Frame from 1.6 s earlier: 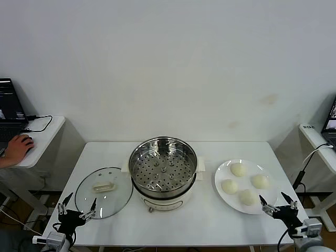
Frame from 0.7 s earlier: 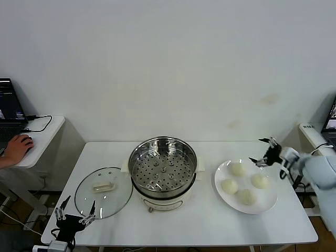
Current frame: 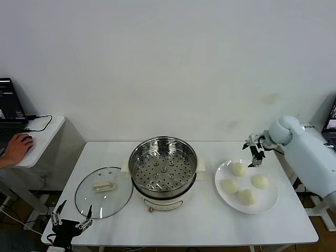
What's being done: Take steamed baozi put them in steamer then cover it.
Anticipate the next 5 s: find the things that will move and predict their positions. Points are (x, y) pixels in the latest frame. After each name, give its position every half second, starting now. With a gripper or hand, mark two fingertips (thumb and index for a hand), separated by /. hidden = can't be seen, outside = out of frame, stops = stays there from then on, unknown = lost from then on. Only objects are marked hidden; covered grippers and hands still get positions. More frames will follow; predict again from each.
white baozi: (238, 169) (238, 169) (238, 169) (238, 168) (238, 167) (239, 162) (226, 142) (190, 131) (168, 139) (162, 145) (159, 151)
robot's left gripper: (66, 200)/(91, 205) (69, 202)/(93, 207) (69, 204)/(94, 209) (70, 205)/(94, 210) (71, 205)/(95, 210) (72, 204)/(96, 209) (71, 202)/(95, 207) (66, 205)/(90, 210) (68, 207)/(92, 212) (68, 209)/(93, 214) (69, 210)/(93, 215)
robot's right gripper: (245, 153)/(250, 169) (243, 160)/(248, 176) (239, 160)/(243, 176) (239, 161)/(242, 177) (241, 164)/(243, 174) (242, 156)/(244, 167) (218, 132)/(223, 143) (178, 126)/(188, 135) (161, 136)/(174, 141) (155, 144)/(168, 147) (154, 150)/(167, 153)

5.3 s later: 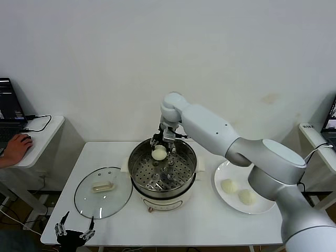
white baozi: (229, 186) (229, 186) (229, 186) (229, 186) (229, 186) (229, 186) (229, 186) (228, 186) (228, 186) (231, 183) (225, 176)
robot's left gripper: (69, 211)/(93, 216) (70, 211)/(93, 216) (74, 207)/(98, 212) (77, 203)/(100, 209) (77, 207)/(100, 212) (76, 210)/(100, 215) (76, 211)/(99, 216) (77, 212)/(99, 217) (77, 214)/(100, 219) (77, 214)/(100, 219) (79, 210)/(102, 215)
robot's right gripper: (154, 152)/(166, 154) (152, 148)/(171, 152) (170, 126)/(184, 140) (221, 133)/(229, 151) (239, 161)/(244, 179) (234, 173)/(238, 191) (230, 176)/(233, 194) (229, 178)/(232, 195) (230, 179)/(233, 195) (233, 179)/(235, 192) (236, 163)/(238, 177)

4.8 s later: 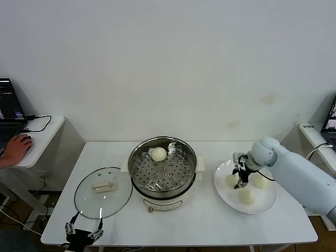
white baozi: (233, 181) (213, 168) (194, 156) (176, 151) (160, 159) (146, 166) (143, 168) stops
robot's left gripper: (79, 211)/(102, 217) (78, 207)/(101, 212) (76, 204)/(99, 208) (71, 199)/(96, 202) (73, 199)/(97, 202) (74, 199)/(99, 202) (75, 200)/(99, 203) (77, 200)/(101, 204) (80, 203)/(104, 206) (83, 207)/(106, 211) (81, 211)/(105, 215)
robot's right gripper: (235, 173)/(236, 186) (229, 149)/(231, 163) (199, 138)/(202, 152) (171, 151)/(174, 165) (155, 158)/(158, 172) (146, 160)/(148, 174) (144, 162)/(147, 176) (153, 147)/(157, 165) (196, 137)/(202, 155) (236, 155)/(242, 174) (246, 177)/(253, 196)

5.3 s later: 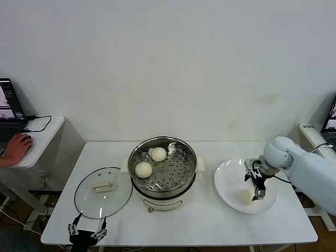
white baozi: (247, 197) (247, 197) (247, 197) (247, 197) (246, 192) (232, 169) (212, 155) (183, 156) (165, 162) (162, 176) (160, 181)
human hand: (9, 142)/(19, 134) (9, 142)/(19, 133) (8, 142)/(20, 132) (4, 131)/(15, 128) outside outside outside outside outside outside outside
robot's right gripper: (247, 183)/(253, 202) (246, 186)/(251, 205) (247, 188)/(252, 206) (248, 189)/(252, 206) (249, 190)/(252, 203) (239, 168)/(243, 180) (200, 136)/(208, 148) (168, 145)/(182, 151) (157, 164)/(173, 166) (154, 179)/(170, 178) (152, 184)/(169, 183)

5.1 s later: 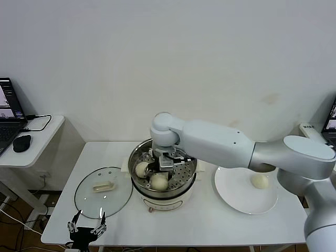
white baozi: (260, 181) (260, 181) (260, 181) (260, 181) (260, 181) (260, 181) (260, 181) (261, 181) (259, 175) (238, 156) (204, 144)
robot's left gripper: (81, 210)/(104, 212) (82, 209)/(106, 211) (86, 207)/(109, 210) (83, 209)/(106, 212) (83, 212)/(106, 215) (83, 213)/(106, 216) (84, 213)/(107, 217) (84, 214)/(107, 217) (85, 212)/(108, 216) (81, 205)/(104, 209) (77, 201)/(101, 204)
robot's right gripper: (149, 182)/(169, 181) (161, 149)/(181, 157) (216, 133)/(225, 151) (250, 154)/(255, 172) (259, 168)/(263, 186) (260, 171)/(264, 188) (259, 173)/(263, 190) (260, 174)/(264, 189) (263, 173)/(265, 185) (239, 148)/(241, 160) (201, 136)/(203, 149)

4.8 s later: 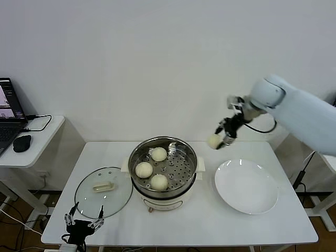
white baozi: (214, 141) (190, 149) (178, 158) (177, 163) stops
robot's left gripper: (79, 202)/(103, 205) (78, 200)/(102, 203) (78, 200)/(102, 203) (79, 200)/(103, 203) (80, 200)/(104, 203) (76, 198)/(101, 200) (78, 195)/(102, 196) (75, 182)/(99, 185) (82, 176)/(97, 188) (91, 178)/(99, 191) (97, 179)/(103, 192)
robot's right gripper: (215, 136)/(217, 149) (187, 142)/(189, 155) (180, 154)/(182, 166) (178, 159)/(181, 171) (179, 151)/(182, 168) (181, 116)/(177, 135) (219, 106)/(204, 118) (255, 144)/(236, 149) (269, 169)/(249, 171) (272, 178)/(252, 178) (274, 181)/(254, 181)

